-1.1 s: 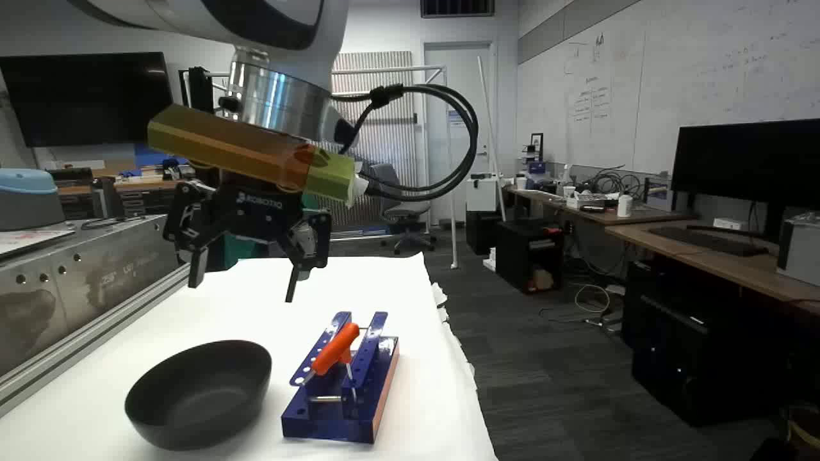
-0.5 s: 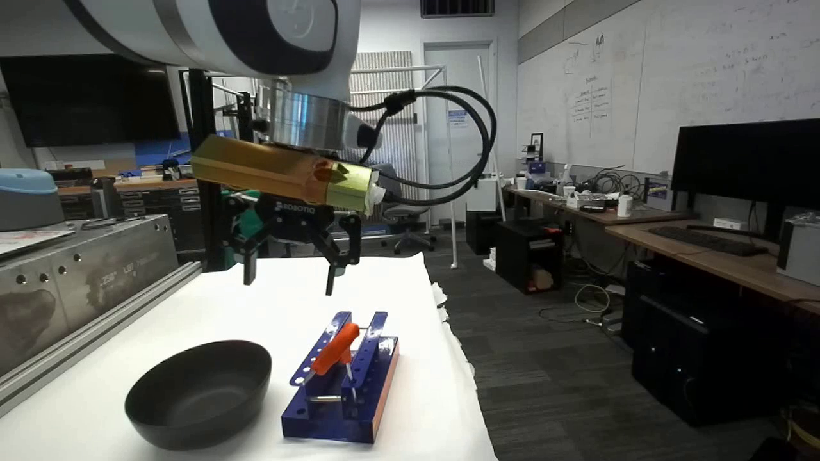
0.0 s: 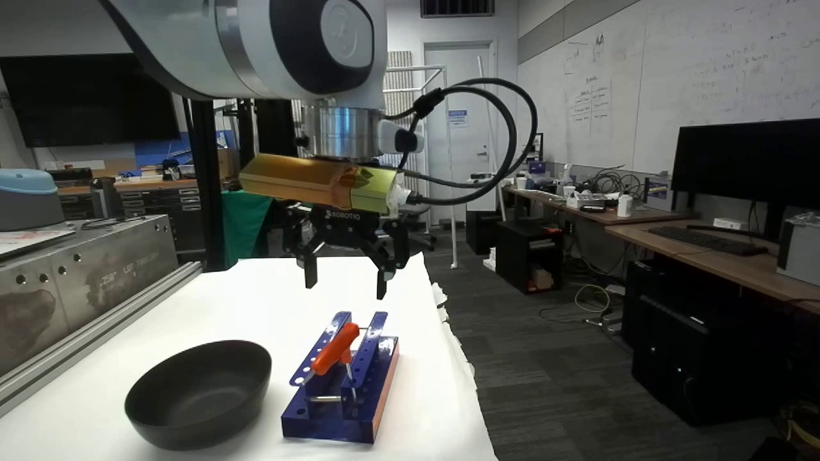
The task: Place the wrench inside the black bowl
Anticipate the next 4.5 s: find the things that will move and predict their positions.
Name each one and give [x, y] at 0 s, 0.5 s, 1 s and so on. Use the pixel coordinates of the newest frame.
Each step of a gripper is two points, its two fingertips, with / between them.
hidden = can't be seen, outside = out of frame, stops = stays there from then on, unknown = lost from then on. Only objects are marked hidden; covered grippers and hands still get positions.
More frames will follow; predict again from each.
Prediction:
orange T-handle wrench: [340, 357] [340, 357] [344, 357] [344, 350] [338, 329] [306, 271] [293, 264] [287, 288] [279, 315] [287, 335]
gripper: [378, 298]/[313, 289] [384, 343]/[317, 329] [373, 370]/[330, 359] [356, 375]/[340, 372] [345, 344]/[329, 341] [314, 279]/[299, 275] [291, 258]/[279, 250] [298, 319]/[288, 308] [284, 327]/[275, 314] [289, 345]/[280, 333]

